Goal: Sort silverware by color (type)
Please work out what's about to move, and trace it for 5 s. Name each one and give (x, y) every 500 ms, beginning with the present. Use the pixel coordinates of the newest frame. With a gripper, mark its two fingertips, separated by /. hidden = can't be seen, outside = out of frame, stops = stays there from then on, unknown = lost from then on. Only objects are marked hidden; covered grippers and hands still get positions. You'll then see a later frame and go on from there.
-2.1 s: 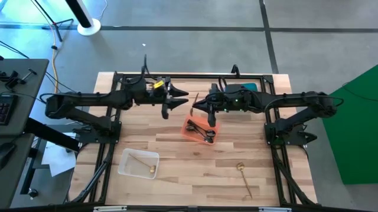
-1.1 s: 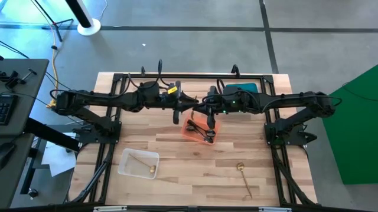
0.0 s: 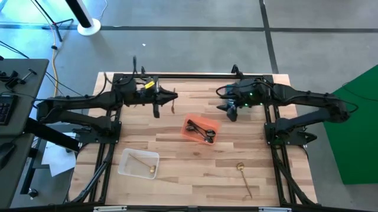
robot's right gripper: (217, 107)/(220, 99) (222, 110)/(225, 103) (216, 107)/(218, 100) (214, 100)/(216, 91) stops

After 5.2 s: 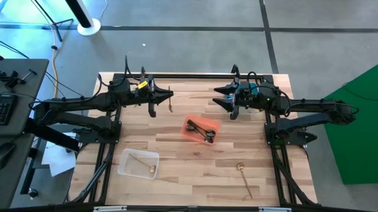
gold spoon: (170, 100) (159, 119) hidden hidden hidden hidden hidden (136, 160) stops
robot's left gripper: (173, 93)/(174, 93) (162, 123)/(162, 123) (149, 158)/(149, 158) (147, 163)/(147, 164) (145, 164)/(145, 164) (145, 163)/(144, 165) (145, 163)/(142, 168) (145, 155)/(143, 163) (169, 104)/(169, 112) (174, 100)/(174, 107) (174, 100)/(175, 108)

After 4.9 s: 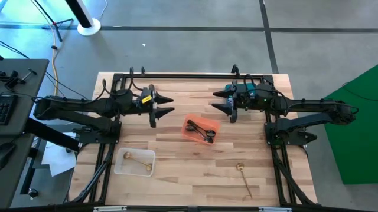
gold spoon: hidden hidden hidden hidden hidden hidden (145, 95) (145, 95) (146, 95) (149, 93) (154, 87)
robot's left gripper: (174, 101)/(175, 108) (174, 99)/(175, 107) (173, 99)/(175, 106) (173, 99)/(175, 106) (173, 99)/(175, 106) (173, 95)/(176, 101) (147, 83)/(153, 86) (143, 89)/(149, 91) (145, 93)/(150, 96) (149, 96)/(149, 96) (155, 88)/(155, 88)

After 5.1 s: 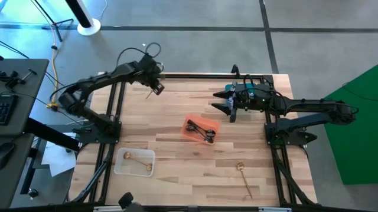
gold spoon: (155, 86) (177, 92) (190, 100) (190, 103) (190, 105) (188, 107) (175, 121) (143, 147) (138, 153) (138, 156) hidden
robot's left gripper: (158, 84)/(158, 84) (182, 84)/(182, 84) (193, 101)/(193, 101) (191, 105)/(191, 105) (191, 104)/(191, 104) (191, 104)/(191, 104) (178, 121)/(178, 121) (146, 149)/(146, 149) (139, 152)/(139, 152) (143, 160)/(143, 160) (139, 161)/(139, 161)
robot's right gripper: (212, 104)/(213, 95) (212, 100)/(213, 91) (213, 103)/(213, 94) (213, 108)/(212, 98) (213, 108)/(212, 98) (213, 108)/(212, 98) (212, 106)/(212, 97) (208, 110)/(208, 100) stops

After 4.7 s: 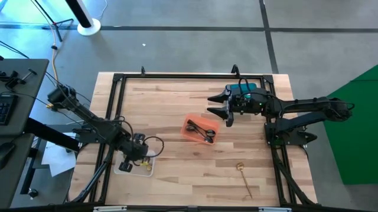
robot's left gripper: (140, 159)/(140, 159) (140, 161)/(140, 161) (140, 163)/(140, 163) (141, 161)/(140, 164) (142, 160)/(139, 165) (137, 154)/(134, 160) (170, 105)/(170, 111) (181, 98)/(182, 104) stops

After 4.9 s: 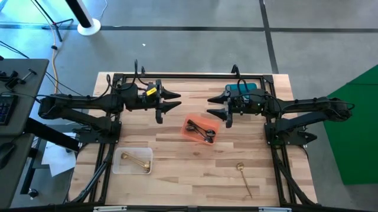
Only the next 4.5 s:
gold spoon: (244, 178) (244, 178) (244, 178) (244, 178) (245, 178) (246, 178) (241, 171) (229, 154) (206, 119) (200, 103)
robot's right gripper: (207, 110)/(207, 101) (207, 109)/(208, 100) (213, 133)/(212, 130) (236, 172)/(243, 170) (241, 178)/(250, 176) (246, 174)/(249, 173) (247, 173)/(248, 173) (239, 160)/(239, 160) (205, 120)/(205, 120) (199, 101)/(199, 101)

